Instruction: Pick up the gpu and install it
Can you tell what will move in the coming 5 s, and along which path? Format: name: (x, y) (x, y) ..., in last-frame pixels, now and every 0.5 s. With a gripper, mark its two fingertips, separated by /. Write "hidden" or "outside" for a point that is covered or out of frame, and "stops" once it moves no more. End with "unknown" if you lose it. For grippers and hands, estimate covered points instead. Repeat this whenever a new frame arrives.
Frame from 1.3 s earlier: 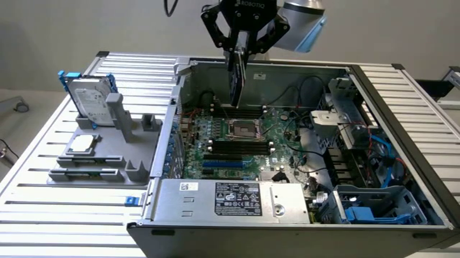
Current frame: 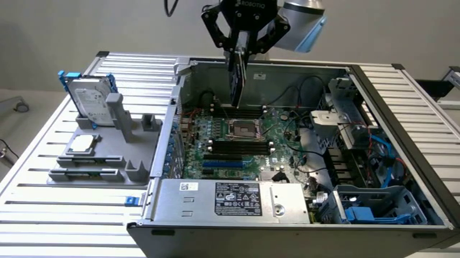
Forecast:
graphics card with black cooler: (237, 75) (240, 76) (244, 77) (247, 78) (249, 79) (249, 80) (249, 82) (248, 83) stops
gripper: (240, 68)/(230, 67) (248, 68)/(238, 67) (249, 69)/(239, 68) (250, 70)/(240, 70) (250, 72)/(241, 73) (250, 74)/(241, 75) (249, 76)/(241, 78) (249, 78)/(241, 80) (249, 81)/(241, 83) stops

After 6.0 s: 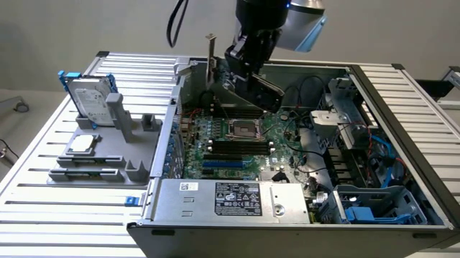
graphics card with black cooler: (247, 85) (246, 86) (245, 86) (244, 85) (243, 84) (242, 82) (240, 81) (240, 81) (239, 83) (239, 89) (239, 95)
gripper: (249, 82)/(244, 86) (249, 83)/(245, 88) (249, 84)/(245, 89) (248, 83)/(245, 89) (247, 81)/(244, 87) (246, 79)/(244, 85) (245, 77)/(243, 83) (244, 77)/(243, 84) (243, 79)/(242, 86) (243, 86)/(243, 93) (244, 93)/(244, 101)

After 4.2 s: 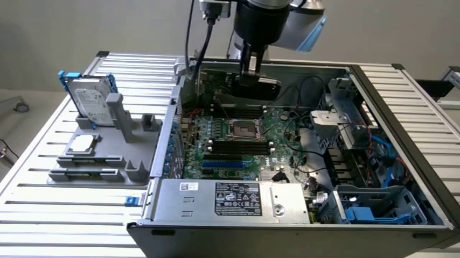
graphics card with black cooler: (239, 85) (239, 91) (239, 98) (239, 104) (235, 105) (233, 107) (233, 109) (233, 113) (232, 116) (231, 116) (230, 119)
gripper: (243, 81)/(242, 88) (243, 89)/(243, 96) (244, 96)/(244, 103) (243, 99)/(242, 107) (238, 101)/(238, 108) (237, 103)/(236, 111) (237, 105)/(236, 113) (237, 108)/(236, 116) (236, 112)/(235, 119) stops

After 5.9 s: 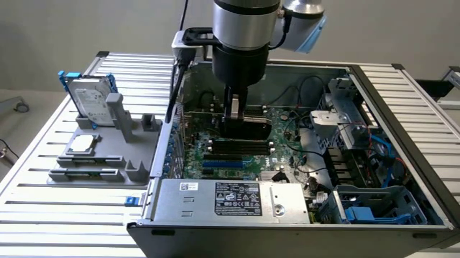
graphics card with black cooler: (226, 125) (226, 128) (226, 131) (225, 134) (225, 137) (225, 139) (224, 141) (224, 142) (223, 144) stops
gripper: (232, 121)/(232, 129) (231, 125)/(231, 132) (231, 128)/(231, 136) (232, 131)/(232, 138) (233, 133)/(233, 140) (232, 134)/(232, 141) (232, 135)/(231, 142) (231, 137)/(231, 144) (231, 140)/(230, 147) stops

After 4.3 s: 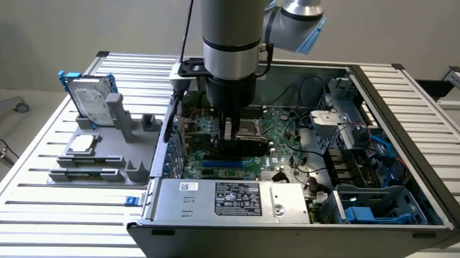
graphics card with black cooler: (223, 145) (222, 146) (220, 147) (219, 147) (218, 148) (217, 149) (216, 150) stops
gripper: (230, 141)/(230, 148) (229, 141)/(228, 148) (228, 141)/(227, 149) (228, 143)/(227, 150) (227, 145)/(226, 152) (226, 145)/(225, 152) (225, 146)/(224, 153) stops

